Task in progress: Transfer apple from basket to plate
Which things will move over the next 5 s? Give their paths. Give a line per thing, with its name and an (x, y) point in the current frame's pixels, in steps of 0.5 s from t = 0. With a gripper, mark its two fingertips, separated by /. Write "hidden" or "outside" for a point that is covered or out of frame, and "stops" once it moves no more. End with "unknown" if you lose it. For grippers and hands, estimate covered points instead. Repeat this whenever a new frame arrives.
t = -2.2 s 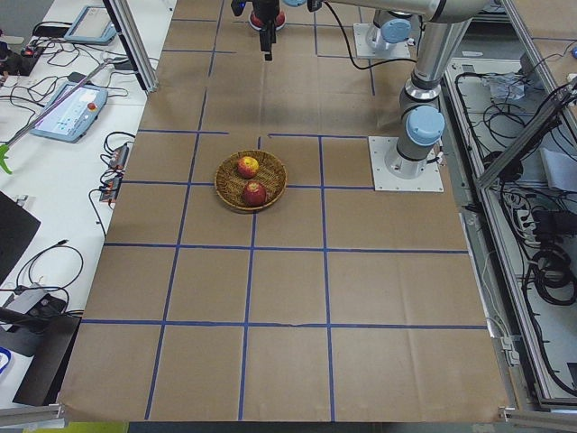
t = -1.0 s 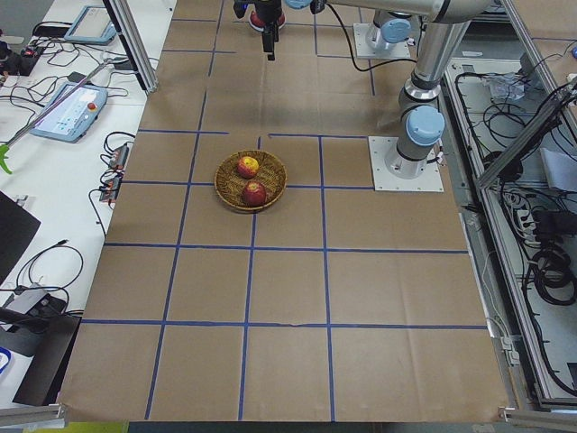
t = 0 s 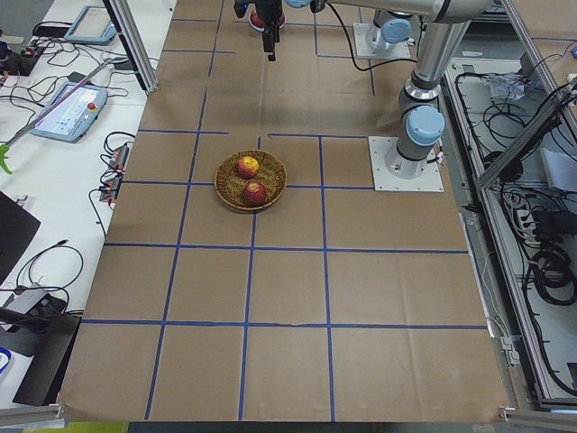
red-yellow apple: (248, 167) (248, 167) (248, 167) (248, 167) (248, 167) (248, 167) (248, 166) (245, 161) (249, 140) (256, 114) (262, 87)
robot's left gripper: (273, 61)/(277, 44) (266, 74)/(270, 57) (256, 107)/(259, 90) (248, 146)/(254, 128) (241, 162)/(249, 144) (246, 172)/(253, 154) (247, 177)/(254, 158) (246, 175)/(251, 162) (245, 139)/(247, 128) (260, 96)/(260, 87) (265, 88)/(265, 80)

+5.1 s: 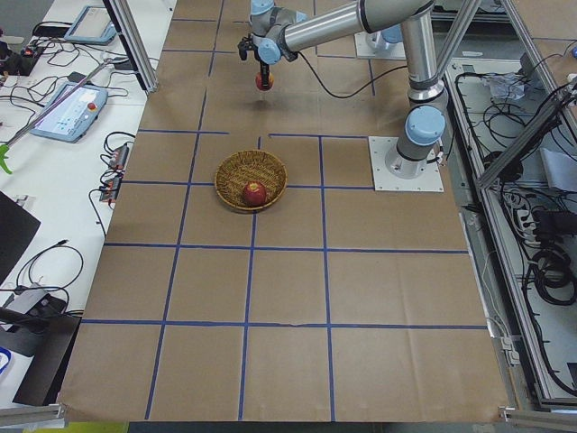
robot's left gripper: (266, 89)/(266, 81) (268, 91)/(268, 83) (271, 92)/(270, 82) (267, 77)/(266, 64) (269, 46)/(272, 31) (275, 49)/(280, 32) (276, 55)/(280, 37) stops
robot's right gripper: outside outside outside outside outside outside outside (278, 6)/outside (261, 47)/(265, 35) (258, 73)/(262, 59) (262, 85)/(265, 71)

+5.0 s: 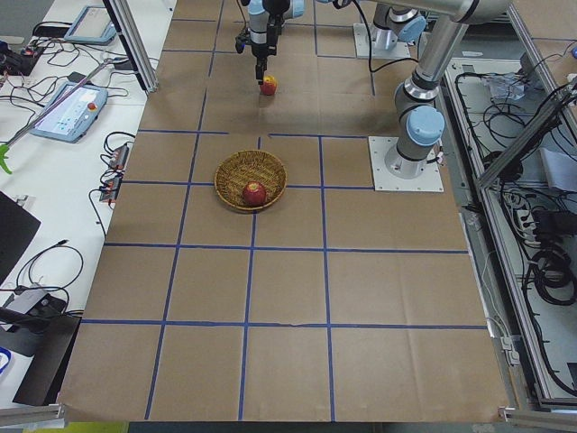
red-yellow apple: (268, 86) (268, 86) (266, 64) (263, 38) hidden hidden hidden hidden hidden hidden hidden
robot's right gripper: (262, 84)/(265, 71) (263, 92)/(266, 79) (266, 92)/(267, 84) (262, 68)/(264, 61) (262, 12)/(262, 5) outside outside (274, 1)/outside (269, 5)/(268, 0) (267, 6)/outside outside

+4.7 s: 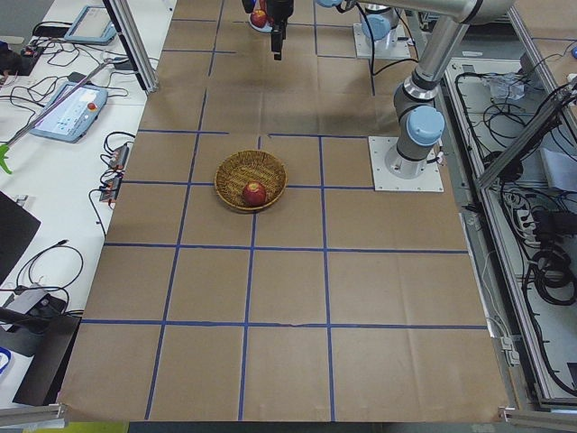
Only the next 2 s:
robot's right gripper: (267, 4)/outside outside outside outside outside

